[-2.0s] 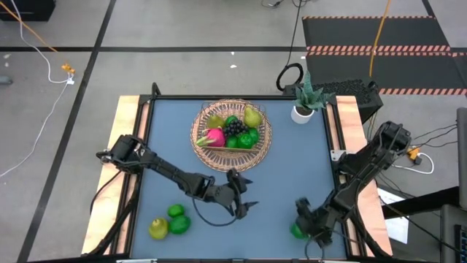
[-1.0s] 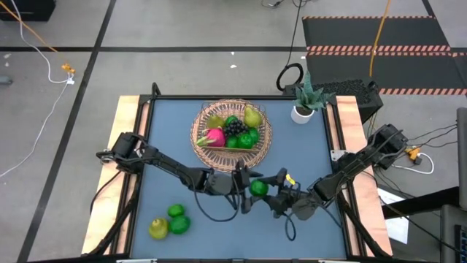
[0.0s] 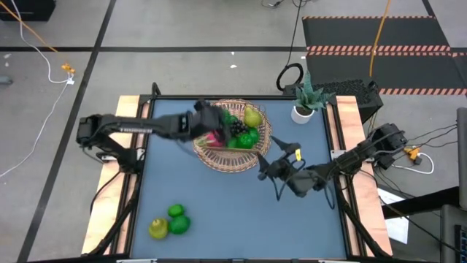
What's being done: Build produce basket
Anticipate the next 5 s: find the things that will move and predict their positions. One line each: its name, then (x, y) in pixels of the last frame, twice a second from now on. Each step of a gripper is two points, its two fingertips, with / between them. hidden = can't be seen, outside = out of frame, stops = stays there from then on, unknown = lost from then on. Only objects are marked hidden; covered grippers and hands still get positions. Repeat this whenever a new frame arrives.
large green avocado: (180, 224) (180, 224) (180, 224) (180, 224) (180, 224) (180, 225) (180, 226) (182, 227) (181, 227) (188, 220) (201, 208)
small green lime: (176, 211) (176, 211) (176, 211) (176, 211) (176, 211) hidden hidden hidden (167, 187) hidden hidden
robot's left gripper: (222, 108)/(232, 120) (219, 105)/(228, 115) (217, 110)/(228, 121) (209, 161)/(214, 176) (173, 201)/(177, 216) (181, 214)/(182, 230) (180, 220)/(182, 234) (185, 221)/(186, 236) (186, 218)/(187, 237) (188, 215)/(188, 229) (195, 206)/(196, 221)
robot's right gripper: (256, 149)/(271, 136) (261, 137)/(278, 126) (263, 142)/(280, 130) (273, 152)/(290, 137) stops

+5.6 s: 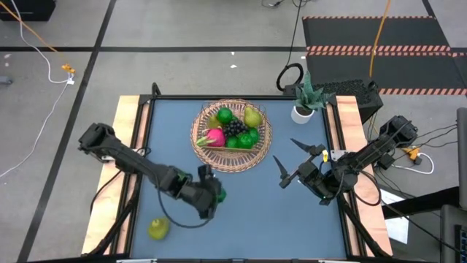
large green avocado: (216, 194) hidden hidden hidden (212, 120) stops
robot's left gripper: (223, 184)/(224, 201) (227, 131)/(235, 146) (214, 110)/(224, 123) (208, 113)/(218, 127) (204, 129)/(213, 142) (175, 176)/(182, 189) (152, 206)/(159, 220) (156, 208)/(161, 218) (150, 216)/(152, 222) (151, 216)/(151, 223) (152, 224)/(152, 225)

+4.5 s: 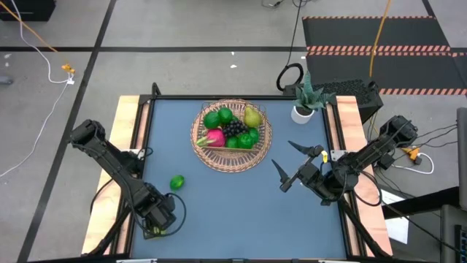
robot's left gripper: (151, 216)/(151, 223) (152, 224)/(152, 225) (157, 218)/(158, 223) (146, 223)/(145, 234) (145, 225)/(143, 232) (149, 222)/(148, 228) stops

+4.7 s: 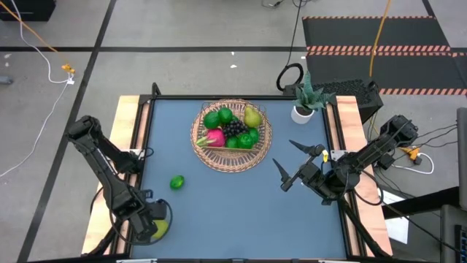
yellow-green pear: (158, 228) (158, 228) (158, 228) (159, 229) (159, 229) (159, 230) (159, 230) (196, 202) (218, 154) (228, 137) (228, 139)
robot's left gripper: (150, 220)/(149, 228) (149, 221)/(149, 227) (149, 219)/(148, 224) (147, 223)/(147, 224) (149, 218)/(149, 226) (149, 226)/(149, 228) (151, 224)/(150, 226) (184, 203)/(184, 204) (219, 144)/(219, 146) (218, 134)/(221, 140) (207, 148)/(212, 160)

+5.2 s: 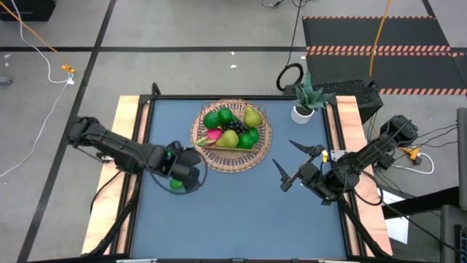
small green lime: (177, 182) hidden hidden hidden hidden hidden hidden hidden (202, 187) (220, 162) (224, 144)
robot's left gripper: (192, 157)/(198, 170) (173, 166)/(183, 179) (171, 176)/(179, 187) (169, 179)/(176, 188) (161, 183)/(169, 196) (154, 190)/(161, 203) (158, 190)/(163, 197) (179, 186)/(183, 194) (200, 184)/(202, 193) (219, 159)/(222, 169) (230, 128)/(234, 137)

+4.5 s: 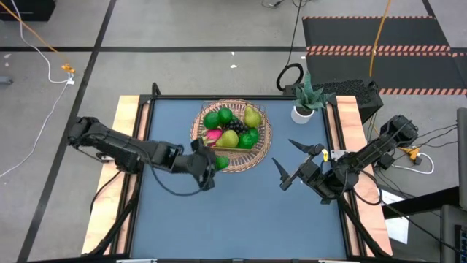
small green lime: (220, 162) (224, 144) (228, 125) (230, 117) (233, 117) (238, 117) (244, 116) (239, 114) stops
robot's left gripper: (219, 159)/(222, 169) (230, 128)/(234, 137) (226, 114)/(232, 123) (229, 115)/(234, 124) (230, 113)/(236, 122) (235, 113)/(241, 121) (236, 111)/(244, 122) (224, 116)/(232, 128) (205, 139)/(206, 145) (192, 139)/(193, 144) (191, 142)/(192, 146)
robot's right gripper: (273, 156)/(289, 140) (273, 156)/(289, 139) (273, 156)/(289, 139) (273, 157)/(289, 140) (272, 158)/(288, 140) (272, 157)/(288, 139) (272, 157)/(287, 140) (268, 152)/(284, 136) (258, 179)/(260, 157) (287, 168)/(286, 156) (287, 163)/(287, 163)

